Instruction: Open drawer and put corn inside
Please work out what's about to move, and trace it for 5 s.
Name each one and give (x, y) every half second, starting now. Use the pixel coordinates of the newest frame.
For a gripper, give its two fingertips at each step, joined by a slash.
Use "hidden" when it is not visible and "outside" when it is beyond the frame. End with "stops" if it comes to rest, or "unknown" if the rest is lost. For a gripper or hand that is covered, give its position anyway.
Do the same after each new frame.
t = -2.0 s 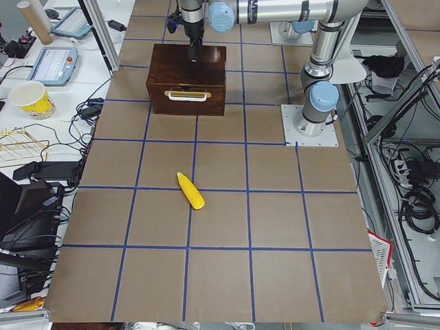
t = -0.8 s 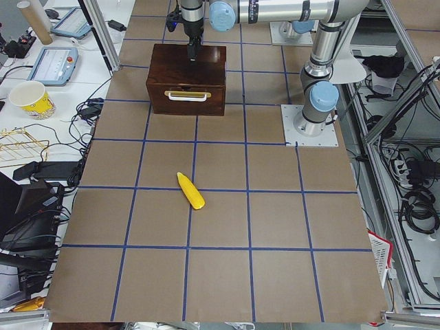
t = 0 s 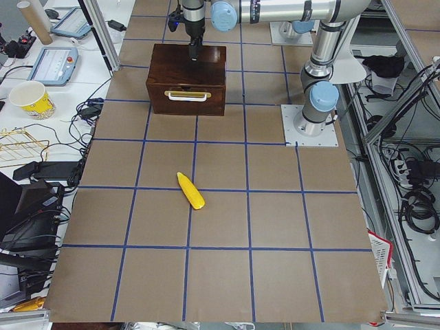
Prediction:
robot's left gripper: (196, 64)/(200, 50) (193, 71)/(196, 57) (188, 86)/(190, 71) (182, 107)/(185, 89) (181, 115)/(184, 97) (181, 115)/(184, 97) (178, 114)/(182, 95) (178, 114)/(182, 96) (178, 116)/(182, 98) stops

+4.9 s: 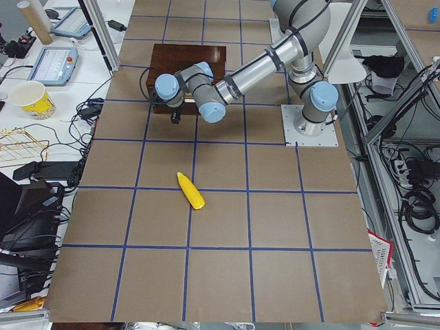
wooden drawer with white handle: (187, 94) (187, 95) (187, 95) (187, 96) (187, 98) (187, 99) (186, 99) (186, 100) (186, 101) (186, 104) (186, 106)
robot's left gripper: (179, 119)/(183, 101) (178, 119)/(181, 101) (176, 121)/(181, 103) (175, 122)/(180, 105) (175, 124)/(181, 106) (175, 125)/(181, 107) (176, 127)/(181, 109) (176, 127)/(181, 108) (175, 129)/(181, 110) (175, 134)/(181, 116) (172, 137)/(179, 119)

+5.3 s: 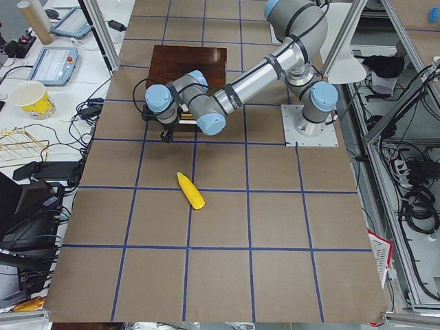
yellow corn cob: (191, 191) (191, 191) (191, 191) (191, 191) (191, 191) (191, 191) (191, 191) (191, 191) (191, 191) (190, 192) (188, 174)
robot's left gripper: (172, 139)/(179, 121) (173, 146)/(180, 128) (173, 142)/(179, 123) (172, 139)/(178, 119) (174, 155)/(185, 136) (178, 172)/(193, 157) (180, 189)/(197, 176) (181, 193)/(199, 181) (180, 196)/(197, 186) (186, 195)/(194, 190) (184, 187)/(191, 181)

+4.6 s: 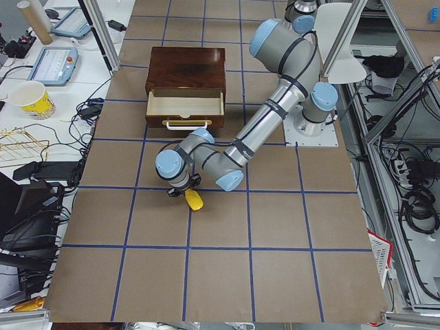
yellow corn cob: (190, 192) (187, 168) (184, 144) (182, 125) (182, 112) (182, 98) (182, 102) (183, 107) stops
robot's left gripper: (185, 194)/(193, 189) (183, 182)/(190, 176) (180, 149)/(184, 144) (180, 120)/(182, 116) (179, 99)/(181, 95) (183, 101)/(183, 97) (183, 106)/(184, 102) (181, 109)/(182, 101) (177, 108)/(179, 92) (173, 93)/(174, 77) (178, 69)/(179, 54)

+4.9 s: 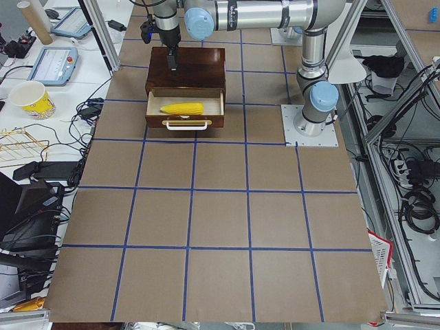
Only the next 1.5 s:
robot's left gripper: (176, 72)/(177, 58) (188, 61)/(189, 47) (196, 56)/(198, 43) (196, 59)/(197, 46)

